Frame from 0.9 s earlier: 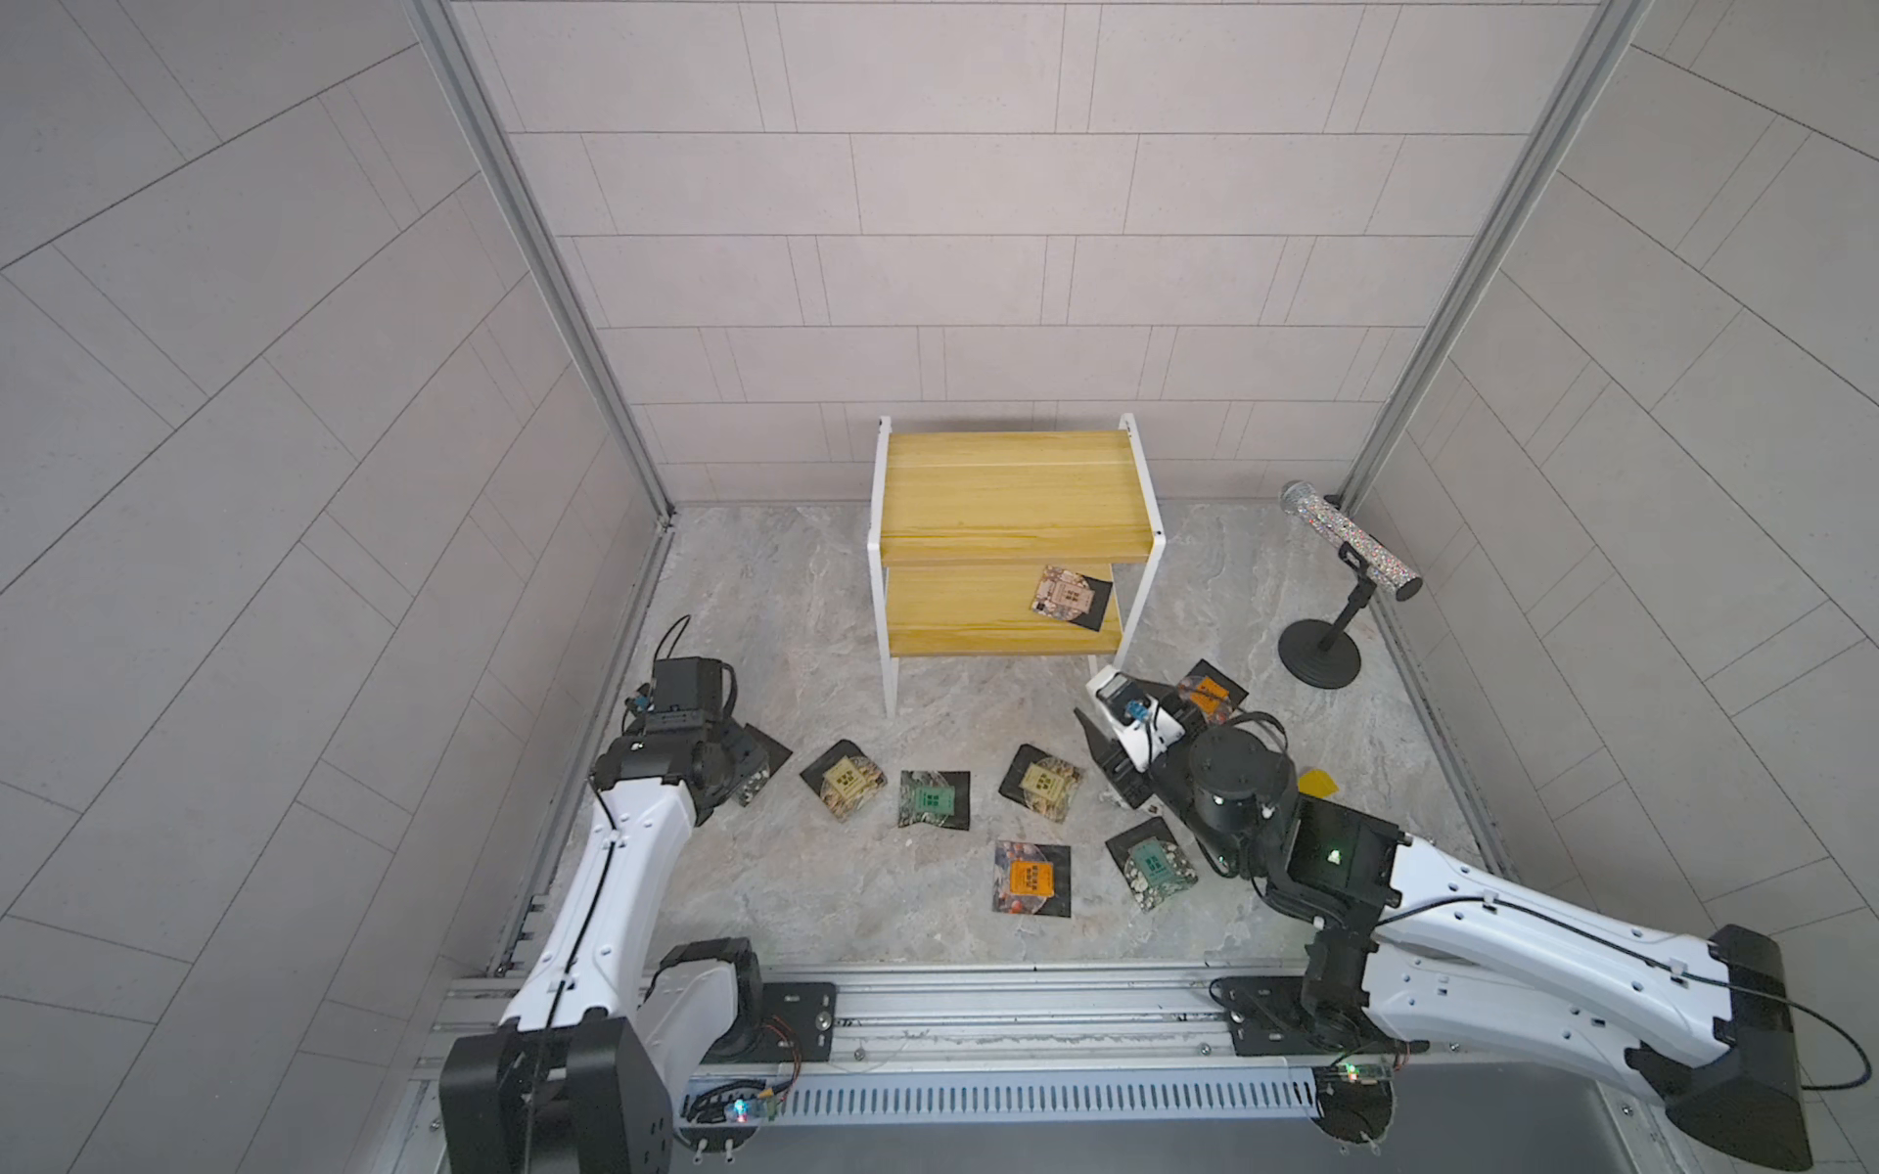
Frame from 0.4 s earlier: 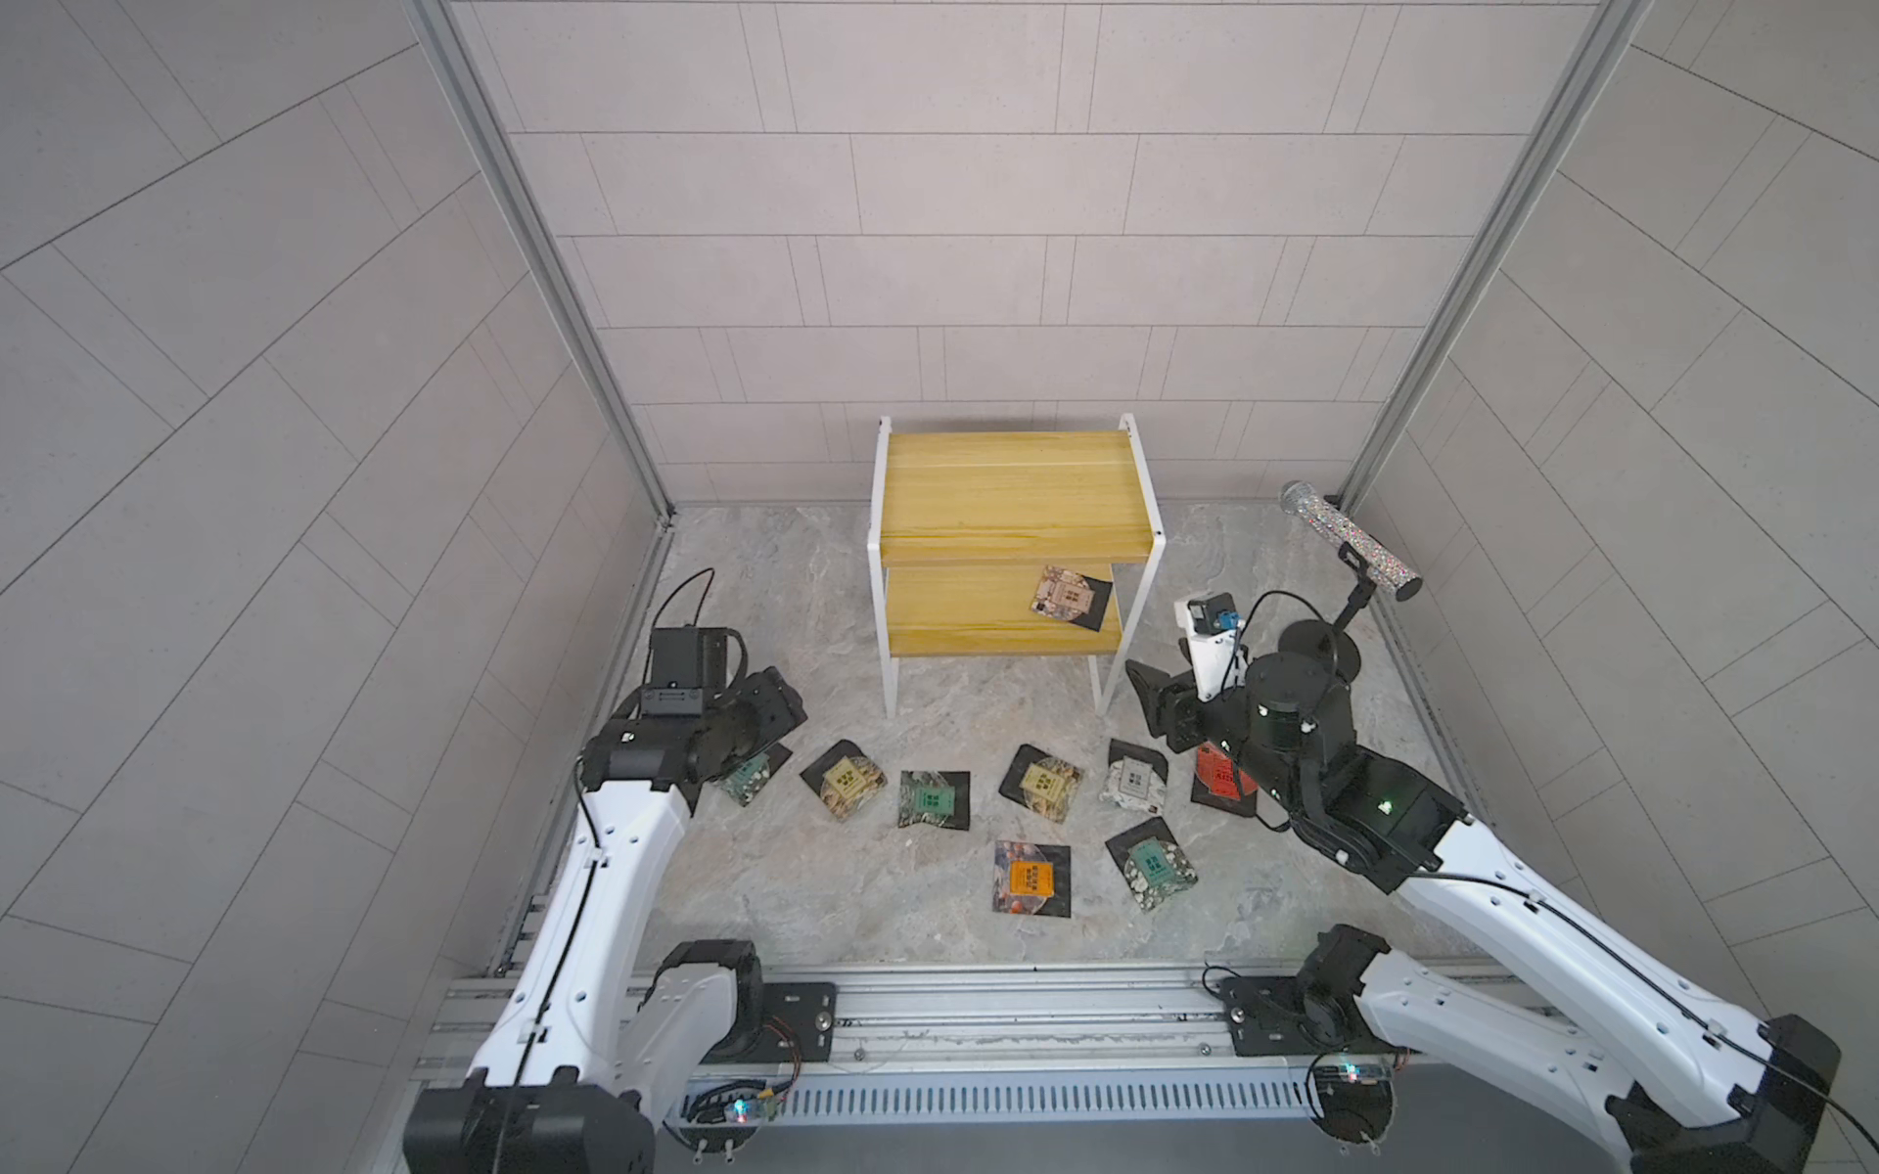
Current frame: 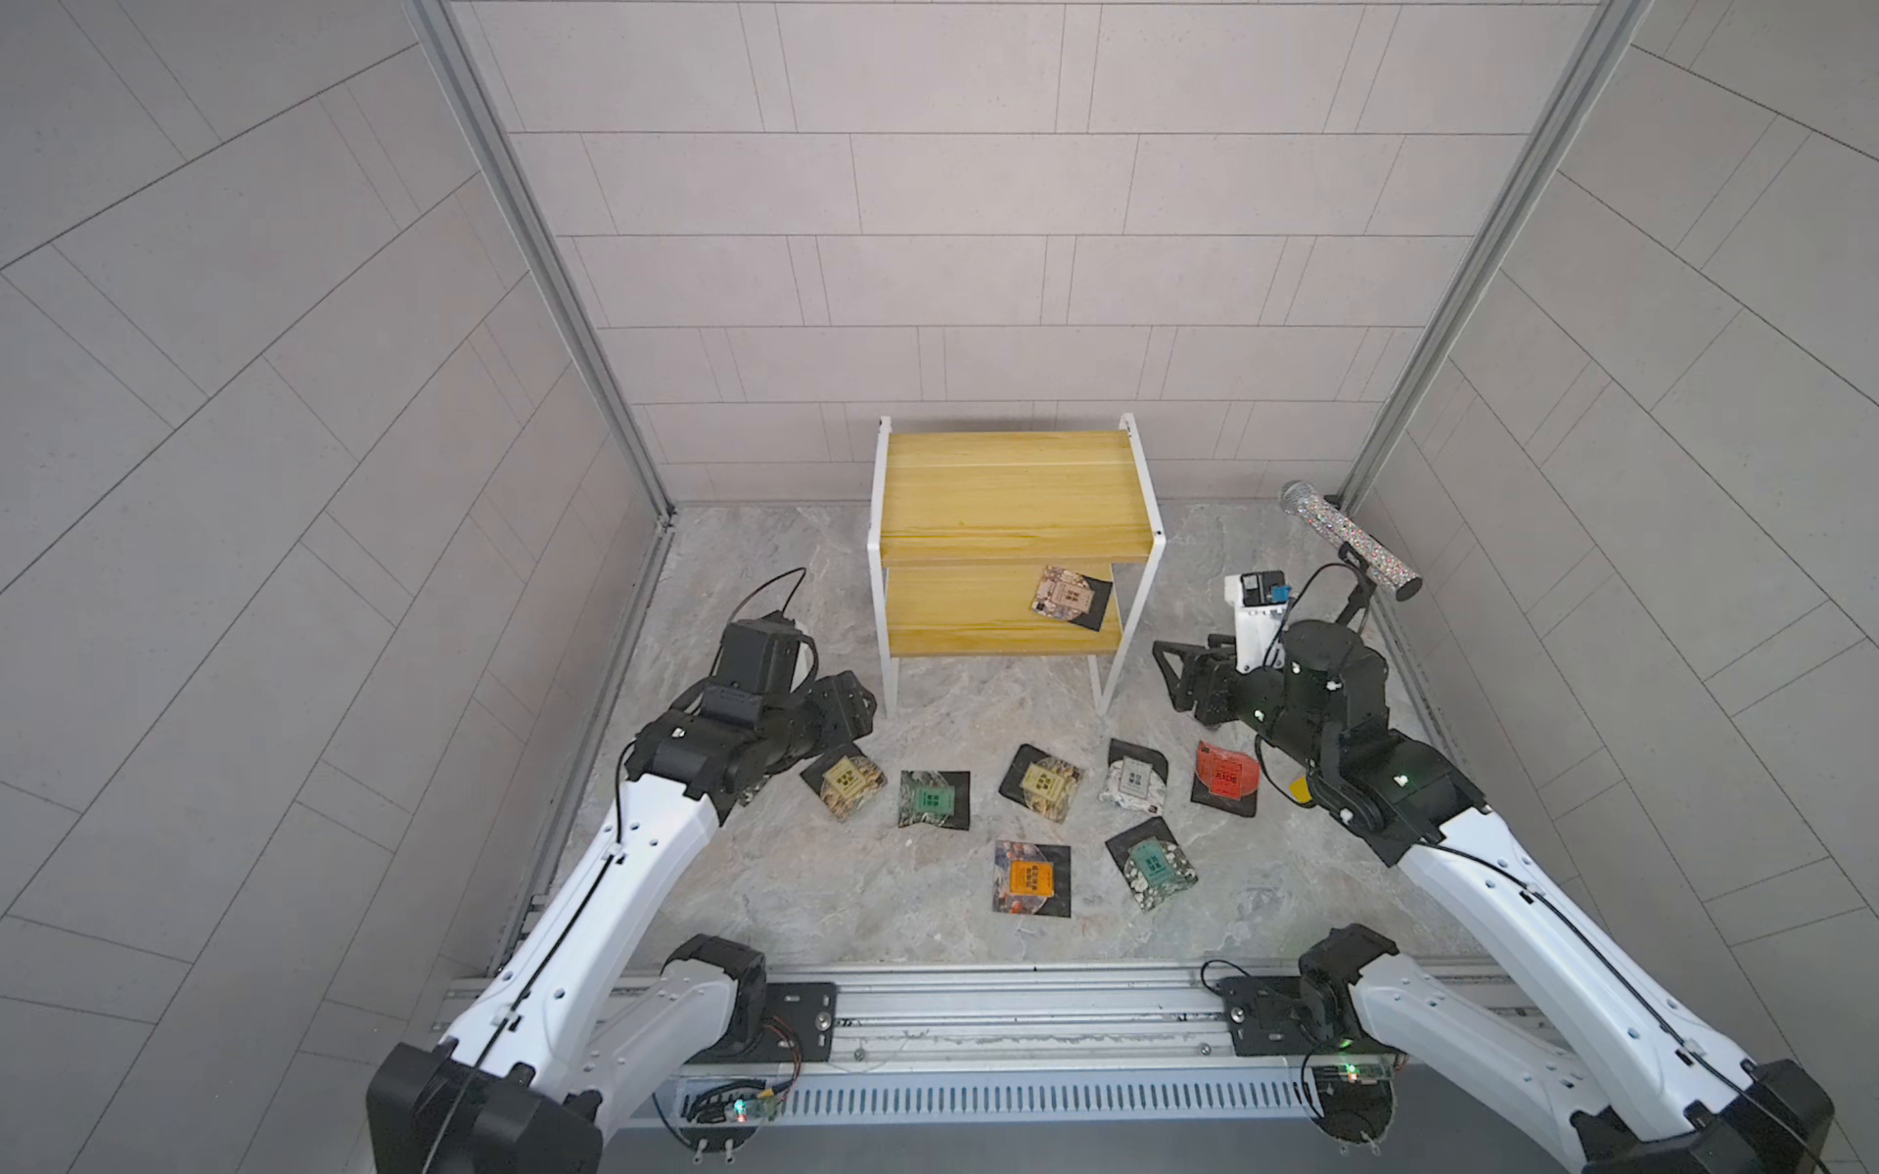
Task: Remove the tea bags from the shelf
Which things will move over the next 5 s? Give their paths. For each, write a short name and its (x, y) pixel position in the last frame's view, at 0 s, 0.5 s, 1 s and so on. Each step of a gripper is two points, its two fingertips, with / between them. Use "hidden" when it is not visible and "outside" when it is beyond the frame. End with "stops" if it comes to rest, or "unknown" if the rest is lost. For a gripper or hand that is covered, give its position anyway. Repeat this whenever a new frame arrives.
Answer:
pink and black tea bag: (1072, 596) (1072, 596) (1072, 596) (1076, 594) (1080, 593) (1104, 590) (1158, 582) (1195, 599) (1121, 692) (1058, 765) (1038, 760)
left gripper: (869, 696)/(872, 728) (922, 698)/(916, 723) (939, 699)/(931, 722) (939, 699)/(932, 722) (939, 699)/(934, 722) (939, 699)/(934, 722) (942, 695)/(936, 718) (954, 693)/(945, 713) (993, 712)/(986, 730) (1024, 727)/(1018, 743) (1019, 723)/(1014, 740)
right gripper: (1151, 646)/(1166, 675) (1158, 578)/(1168, 601) (1127, 564)/(1136, 581) (1110, 571)/(1116, 584) (1092, 578)/(1095, 587) (1122, 575)/(1124, 584) (1176, 563)/(1178, 572) (1213, 578)/(1216, 587) (1133, 665)/(1136, 672) (1064, 733)/(1067, 739) (1046, 729)/(1049, 736)

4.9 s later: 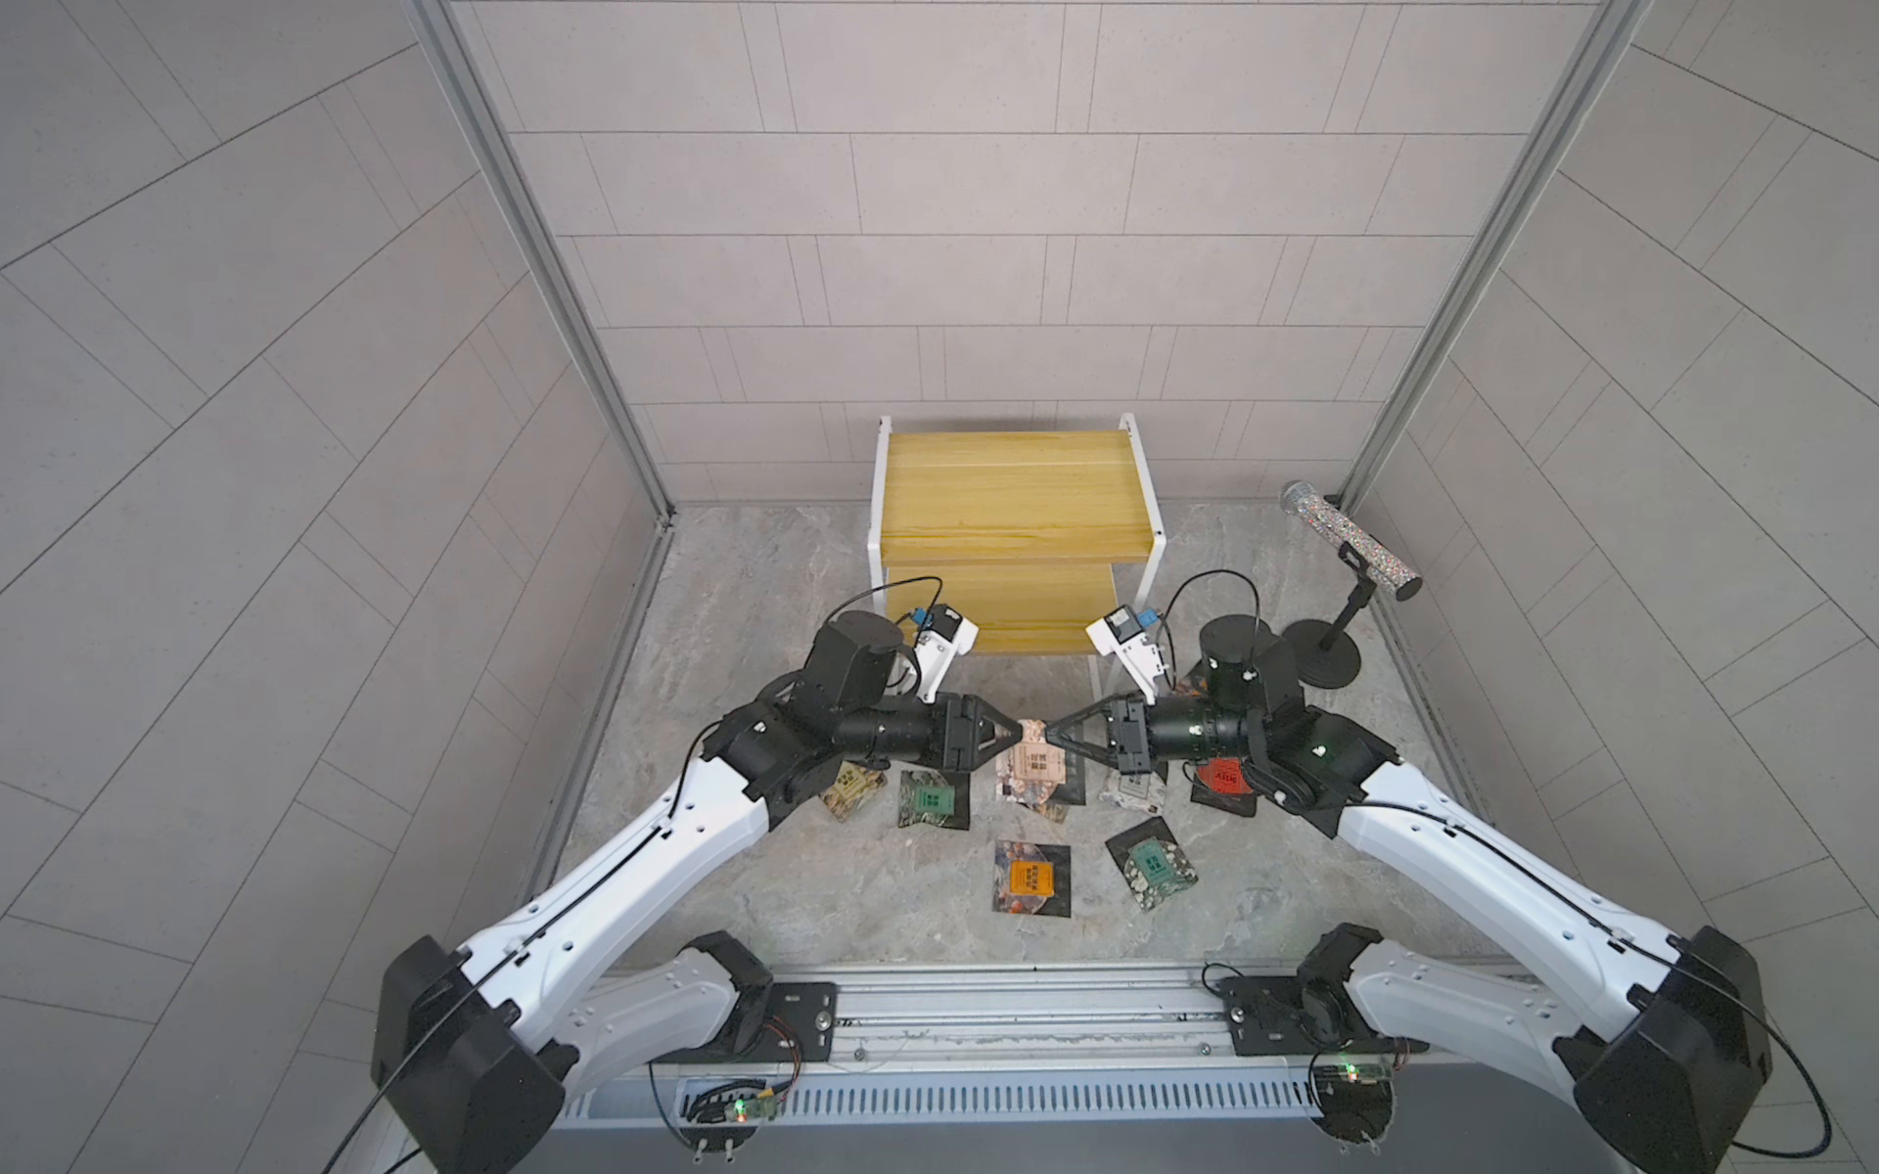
pink and black tea bag: (1039, 763) (1035, 749) (1025, 736) (933, 720) (802, 729) (773, 696) (785, 662) (774, 673) stops
left gripper: (1022, 725)/(1016, 743) (1008, 717)/(1005, 730) (989, 710)/(989, 719) (900, 708)/(900, 717) (800, 722)/(797, 731) (781, 683)/(775, 692) (781, 642)/(775, 651) (766, 650)/(757, 663) (759, 656)/(743, 678) (764, 644)/(748, 664) (771, 635)/(757, 652)
right gripper: (1045, 731)/(1048, 737) (1048, 720)/(1053, 732) (1054, 708)/(1059, 725) (1090, 675)/(1096, 689) (1104, 670)/(1110, 682) (1110, 682)/(1116, 696) (1112, 684)/(1118, 699) (1113, 684)/(1119, 699) (1113, 684)/(1119, 699) (1136, 658)/(1142, 674) (1175, 630)/(1179, 651)

